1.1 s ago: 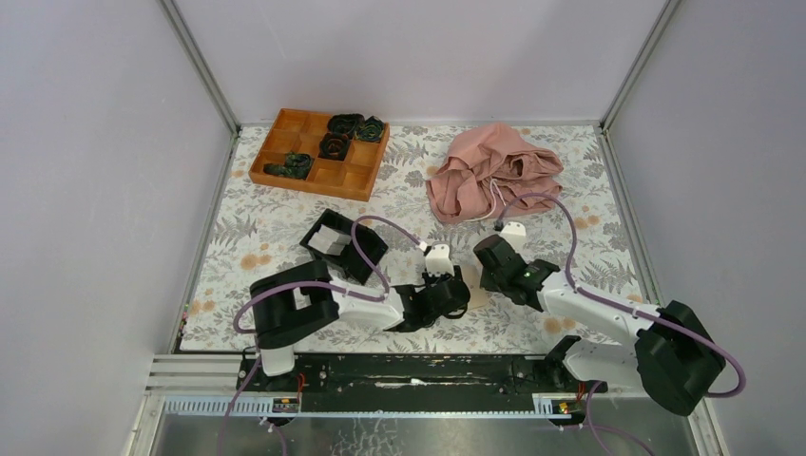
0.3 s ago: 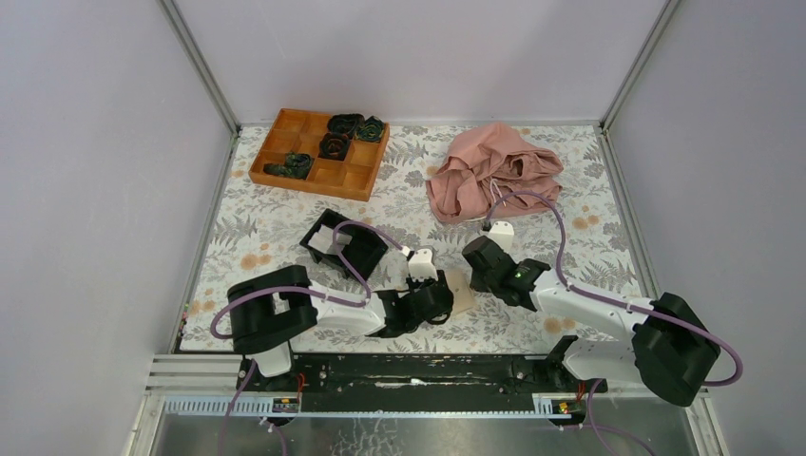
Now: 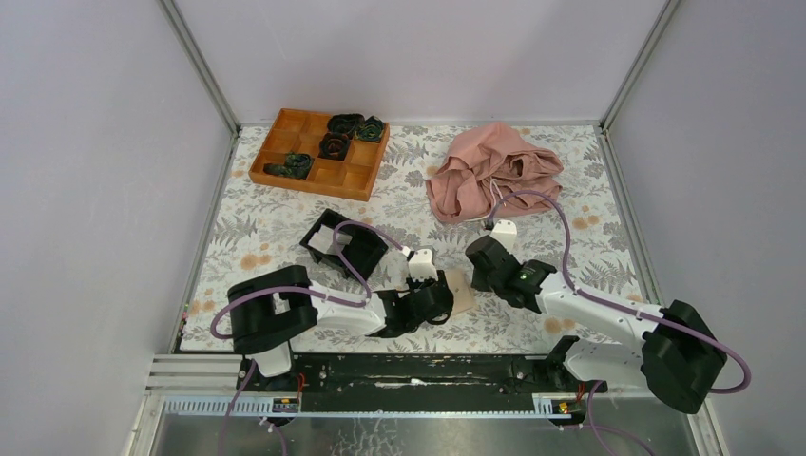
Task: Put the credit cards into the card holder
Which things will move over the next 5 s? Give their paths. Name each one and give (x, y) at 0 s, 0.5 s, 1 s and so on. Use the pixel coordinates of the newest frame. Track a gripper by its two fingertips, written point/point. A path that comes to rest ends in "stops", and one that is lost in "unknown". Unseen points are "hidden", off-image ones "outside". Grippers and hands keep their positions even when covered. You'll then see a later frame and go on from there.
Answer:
robot's right gripper: (475, 275)/(480, 275) (476, 275)/(481, 275) (477, 277)/(479, 277) (475, 279)/(475, 279) (467, 281)/(467, 281) (463, 286)/(463, 286) (462, 287)/(462, 287) (461, 286)/(461, 286) stops

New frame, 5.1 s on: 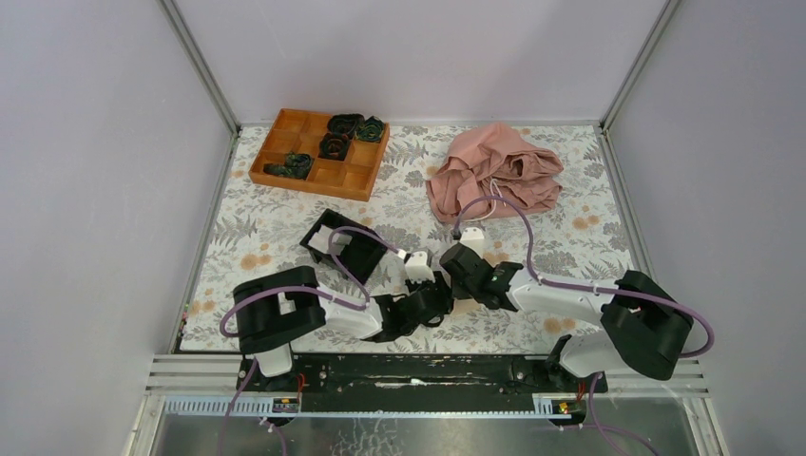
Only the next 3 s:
robot's left gripper: (444, 294)/(454, 294) (428, 289)/(440, 288) (387, 259)/(410, 256) (325, 261)/(356, 245) (315, 261)/(350, 248) (382, 228)/(423, 228) (317, 213)/(352, 207)
robot's right gripper: (455, 285)/(456, 285) (446, 274)/(461, 271) (478, 244)/(515, 245) (503, 240)/(540, 250) (504, 246)/(541, 256) (506, 242)/(544, 252) (502, 235)/(540, 244)

